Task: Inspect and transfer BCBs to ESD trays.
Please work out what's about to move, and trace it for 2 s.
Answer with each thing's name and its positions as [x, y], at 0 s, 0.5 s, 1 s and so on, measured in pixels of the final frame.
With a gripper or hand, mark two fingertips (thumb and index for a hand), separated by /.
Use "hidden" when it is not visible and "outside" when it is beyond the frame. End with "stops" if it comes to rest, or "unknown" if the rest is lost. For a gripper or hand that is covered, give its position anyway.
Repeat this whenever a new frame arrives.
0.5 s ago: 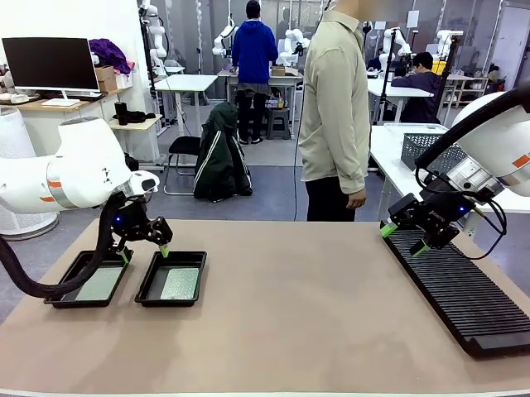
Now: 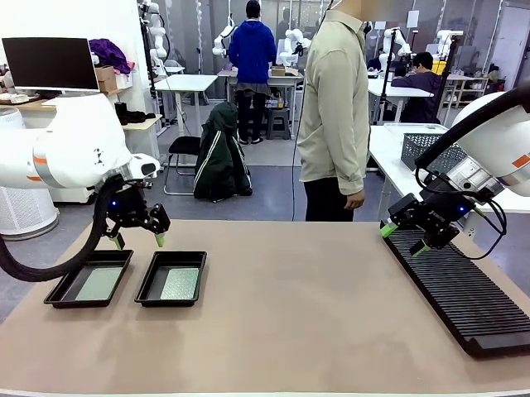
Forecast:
human hand: [360, 206]/[350, 208] [361, 205]/[351, 207] [363, 202]/[353, 205] [364, 197]/[354, 200] [363, 194]/[353, 197]
robot's left gripper: [160, 244]/[124, 247] [154, 232]/[116, 233] [153, 228]/[114, 227] stops

